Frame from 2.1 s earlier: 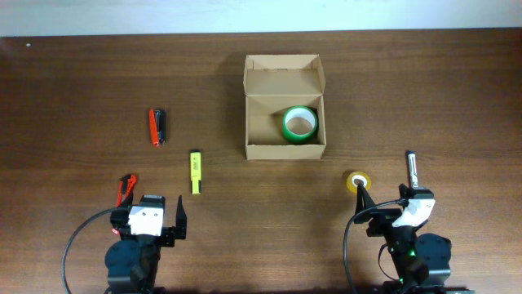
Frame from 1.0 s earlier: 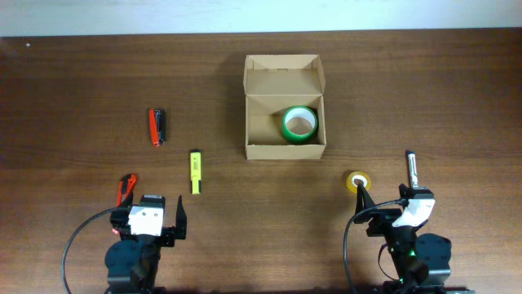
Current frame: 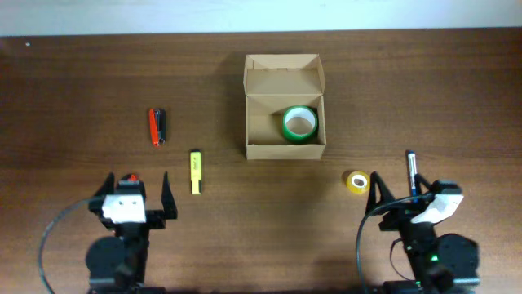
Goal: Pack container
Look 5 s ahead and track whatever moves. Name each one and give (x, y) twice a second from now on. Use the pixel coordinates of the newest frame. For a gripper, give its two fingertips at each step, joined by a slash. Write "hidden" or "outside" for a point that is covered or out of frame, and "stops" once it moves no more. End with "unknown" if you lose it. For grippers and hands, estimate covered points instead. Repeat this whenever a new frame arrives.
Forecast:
blue-capped white marker: (413, 177) (413, 177) (413, 177) (413, 177) (413, 177) (413, 177) (411, 177) (391, 134) (362, 75) (328, 102) (293, 128)
robot's left gripper: (113, 172)/(163, 171) (111, 78)/(160, 83) (123, 92)/(168, 98) (123, 92)/(168, 98) (125, 89)/(170, 96) (133, 89)/(178, 96) (133, 89)/(178, 96) (133, 89)/(178, 96) (130, 89)/(175, 96) stops
robot's right gripper: (375, 172)/(416, 173) (371, 107)/(416, 108) (409, 138)/(446, 147) (408, 160)/(443, 163) (398, 178)/(431, 184) (399, 173)/(427, 178) (409, 173)/(411, 174) (421, 146)/(422, 146) (352, 65)/(352, 65) (295, 95)/(295, 95) (283, 126)/(283, 125)

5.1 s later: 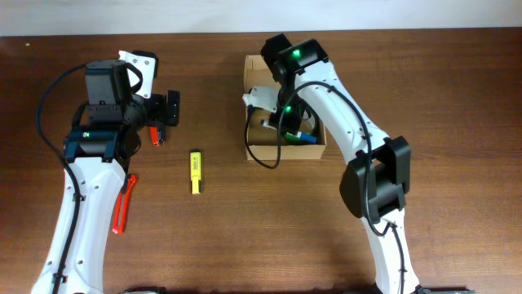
blue-capped white marker: (289, 131) (284, 138) (283, 141) stops
small yellow tape roll: hidden hidden hidden (358, 182) (358, 182) (358, 182) (360, 182) (367, 182) (371, 173) (380, 134) (368, 108)
robot's left gripper: (129, 89)/(174, 96) (126, 90)/(171, 96) (119, 90)/(165, 96) (97, 102)/(141, 103) (94, 94)/(140, 96) stops
robot's right gripper: (282, 130)/(282, 130) (279, 141)/(279, 141) (267, 127)/(278, 109) (381, 76)/(413, 68) (370, 167)/(395, 169) (360, 177)/(382, 179) (361, 180)/(381, 184) (372, 183)/(378, 185) (377, 183)/(377, 183) (393, 136)/(393, 136) (384, 94)/(384, 94)

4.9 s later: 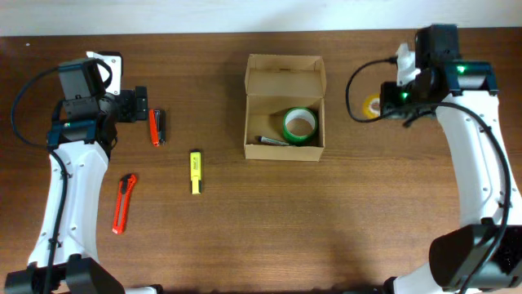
small yellow tape roll: (376, 107) (334, 114) (292, 122) (271, 132) hidden (266, 145) stops
robot's left gripper: (94, 94)/(140, 96) (94, 94)/(140, 96) (94, 94)/(140, 96) (95, 97)/(140, 99) (95, 97)/(140, 99) (95, 97)/(140, 99) (96, 99)/(141, 101) (102, 116)/(151, 121) (138, 123)/(164, 123) (148, 135)/(173, 135) (165, 130)/(169, 130)
robot's right gripper: (386, 105)/(386, 105) (336, 82)/(336, 81) (290, 108)/(290, 108) (276, 125)/(276, 124) (269, 133)/(270, 132) (260, 133)/(278, 114) (308, 79)/(343, 58) (421, 122)/(466, 132) (414, 127)/(457, 137) stops

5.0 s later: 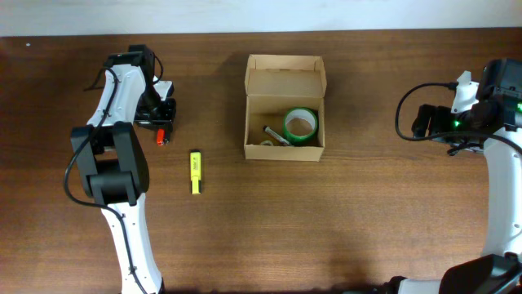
small yellow tape roll: (266, 145) (266, 145) (266, 145) (266, 145) hidden hidden (270, 154) stops
red and black stapler: (163, 127) (166, 92) (248, 97) (273, 121) (275, 136) (281, 143) stops
robot's left gripper: (165, 130)/(169, 130) (166, 93)/(172, 94) (255, 95)/(258, 101) (274, 114)/(275, 120) (275, 138)/(275, 143) (276, 129)/(281, 154) (234, 60)/(251, 80) (159, 139)/(184, 141) (196, 165)/(216, 165) (187, 170)/(206, 170) (197, 173)/(201, 173)
robot's right gripper: (414, 127)/(457, 136) (414, 127)/(456, 136) (470, 136)/(513, 158) (467, 134)/(508, 156) (467, 133)/(508, 155) (466, 132)/(506, 154) (463, 133)/(503, 155) stops

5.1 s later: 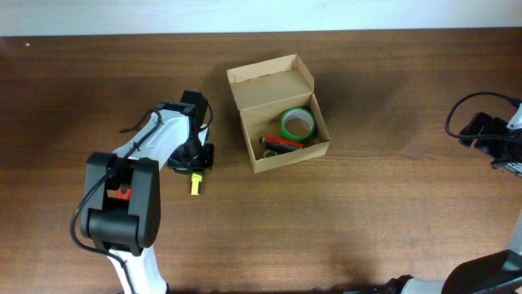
yellow highlighter: (197, 172) (204, 87) (257, 116) (284, 142) (284, 149) stops
robot's left gripper: (196, 174)/(201, 174) (204, 85)/(208, 88) (282, 118)/(283, 123) (287, 141)/(288, 145) (281, 135)/(285, 152) (247, 64)/(262, 79) (110, 176)/(146, 178) (123, 203)/(143, 205) (108, 206)/(125, 205) (106, 206)/(131, 205) (120, 206)/(137, 207)

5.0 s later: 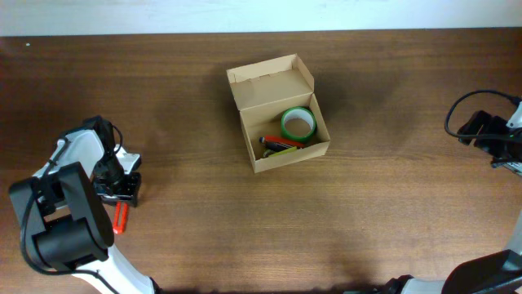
orange utility knife: (123, 203) (127, 195) (148, 113) (192, 122) (237, 132) (282, 141) (283, 147) (283, 147) (281, 146) (277, 144) (275, 142)
robot's left gripper: (120, 206)/(137, 207) (125, 199)/(132, 200) (145, 110)/(152, 113) (263, 103)/(266, 110) (279, 126)/(281, 132) (282, 136)/(284, 141) (278, 134)/(286, 153) (287, 105)/(287, 105) (267, 177)/(267, 177) (263, 165)/(263, 165) (237, 148)/(237, 148)
robot's right gripper: (460, 132)/(499, 154) (460, 132)/(499, 154) (461, 132)/(500, 154) (460, 133)/(499, 155) (459, 132)/(497, 154) (457, 131)/(495, 152) (457, 131)/(496, 152) (456, 132)/(495, 154) (456, 131)/(495, 153) (457, 131)/(495, 152) (453, 128)/(489, 148)

